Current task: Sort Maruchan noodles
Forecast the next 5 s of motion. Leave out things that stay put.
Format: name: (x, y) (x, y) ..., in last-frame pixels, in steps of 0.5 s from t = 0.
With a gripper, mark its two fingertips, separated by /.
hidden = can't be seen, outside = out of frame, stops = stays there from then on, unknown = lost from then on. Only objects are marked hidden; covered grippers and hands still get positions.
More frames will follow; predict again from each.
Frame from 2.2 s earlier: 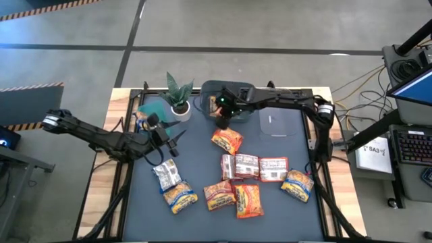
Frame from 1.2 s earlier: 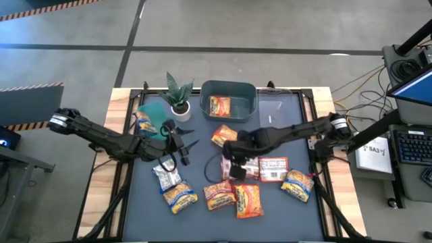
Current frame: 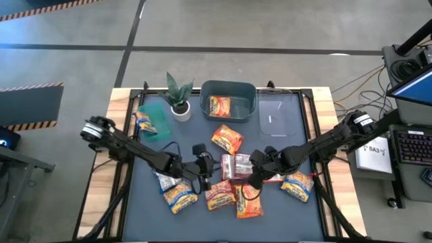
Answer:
dark red noodle packet: (247, 166) (247, 166) (247, 166) (248, 166) (251, 166) (252, 162) (253, 160) (254, 158) (258, 150) (262, 137) (266, 123)
red and white noodle packet: (273, 169) (273, 169) (273, 169) (273, 169) (273, 169) (273, 169) (273, 169) (277, 169) (279, 168) stops
robot's left gripper: (221, 164)/(221, 167) (228, 168)/(228, 169) (232, 167)/(232, 167) (235, 168)/(235, 168) (241, 169)/(241, 169) (247, 164)/(247, 164) (250, 162)/(250, 162) (252, 162)/(252, 162) (249, 159)/(249, 159) (238, 148)/(238, 148) (209, 141)/(209, 141)
robot's right gripper: (252, 169)/(252, 169) (250, 174)/(254, 169) (259, 167)/(262, 163) (256, 165)/(258, 163) (250, 166)/(256, 161) (246, 167)/(253, 160) (249, 166)/(257, 159) (250, 168)/(257, 161) (256, 164)/(257, 162) (253, 160)/(253, 160) (264, 130)/(264, 130)

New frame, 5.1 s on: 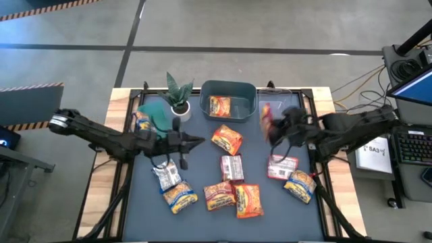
dark red noodle packet: (267, 121) (286, 103) (279, 103) (271, 105) (268, 105) (270, 107) (272, 109) stops
robot's left gripper: (204, 139)/(204, 139) (195, 134)/(195, 134) (196, 134)/(196, 134) (194, 133)/(194, 133) (195, 134)/(195, 134) (195, 134)/(195, 134) (195, 134)/(195, 134) (195, 134)/(195, 134) (198, 137)/(198, 137) (204, 145)/(204, 145) (211, 153)/(211, 154)
robot's right gripper: (272, 120)/(272, 120) (288, 103)/(288, 103) (280, 101)/(280, 101) (270, 101)/(270, 101) (268, 102)/(268, 102) (270, 104)/(270, 104) (271, 104)/(272, 104) (273, 105)/(276, 104) (265, 109)/(267, 108) (256, 122)/(258, 121) (250, 137)/(250, 135)

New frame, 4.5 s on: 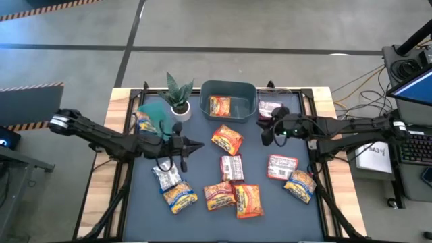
robot's left gripper: (204, 145)/(204, 145) (211, 153)/(211, 154) (211, 144)/(213, 150) (210, 139)/(212, 146) (212, 138)/(213, 144) (212, 138)/(213, 145) (213, 140)/(214, 143) (216, 144)/(216, 144) (211, 148)/(211, 148) (220, 141)/(220, 141) (220, 140)/(220, 140)
robot's right gripper: (256, 122)/(258, 121) (250, 137)/(250, 135) (250, 146)/(249, 143) (254, 146)/(254, 143) (258, 149)/(257, 146) (257, 150)/(256, 147) (257, 149)/(256, 146) (257, 149)/(256, 146) (253, 137)/(253, 135) (240, 146)/(241, 145) (240, 153)/(241, 152)

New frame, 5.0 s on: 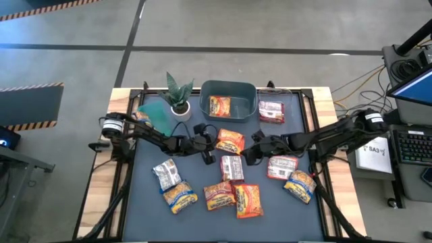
orange noodle packet: (230, 141) (224, 137) (223, 136) (223, 136) (223, 136) (222, 137) (224, 138) (227, 137) (231, 130) (226, 117) (227, 108)
robot's left gripper: (220, 141)/(220, 141) (219, 141)/(219, 141) (216, 142)/(216, 142) (216, 142)/(216, 142) (216, 142)/(216, 142) (216, 143)/(216, 143) (217, 143)/(217, 143) (214, 140)/(216, 145) (207, 137)/(209, 144) (192, 134)/(193, 140) (187, 133)/(188, 139)
robot's right gripper: (240, 153)/(241, 152) (238, 154)/(243, 153) (235, 148)/(241, 146) (229, 138)/(235, 135) (223, 136)/(231, 133) (221, 137)/(230, 134) (223, 137)/(227, 135) (227, 137)/(231, 135) (232, 128)/(236, 125) (228, 113)/(232, 111) (227, 104)/(231, 103)

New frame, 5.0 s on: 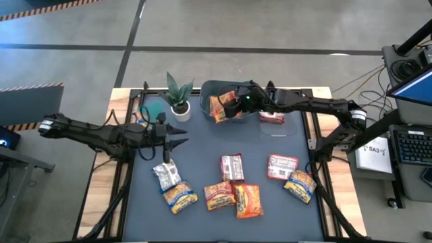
orange noodle packet: (227, 107) (227, 104) (228, 100) (228, 96) (225, 98) (221, 100) (221, 102) (222, 103) (229, 105) stops
robot's right gripper: (227, 104)/(231, 103) (227, 104)/(230, 103) (229, 100)/(232, 99) (230, 92)/(233, 92) (223, 93)/(226, 93) (220, 96)/(223, 96) (224, 97)/(230, 97) (226, 98)/(233, 97) (231, 95)/(238, 94) (230, 101)/(233, 100) (224, 103)/(226, 103)

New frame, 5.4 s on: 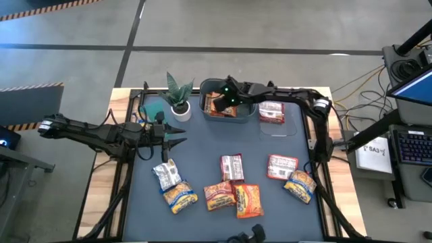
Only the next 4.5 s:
robot's left gripper: (186, 132)/(187, 138) (186, 132)/(187, 138) (186, 132)/(187, 138) (187, 132)/(188, 138) (203, 128)/(203, 128) (215, 113)/(215, 113) (216, 110)/(216, 110) (218, 109)/(218, 109) (217, 111)/(217, 111) (212, 114)/(212, 114)
robot's right gripper: (225, 100)/(226, 99) (237, 100)/(238, 100) (234, 101)/(235, 101) (230, 98)/(232, 98) (229, 128)/(230, 126) (234, 146)/(234, 144) (234, 146)/(234, 145) (238, 122)/(239, 121) (242, 105)/(243, 105) (245, 108)/(246, 108)

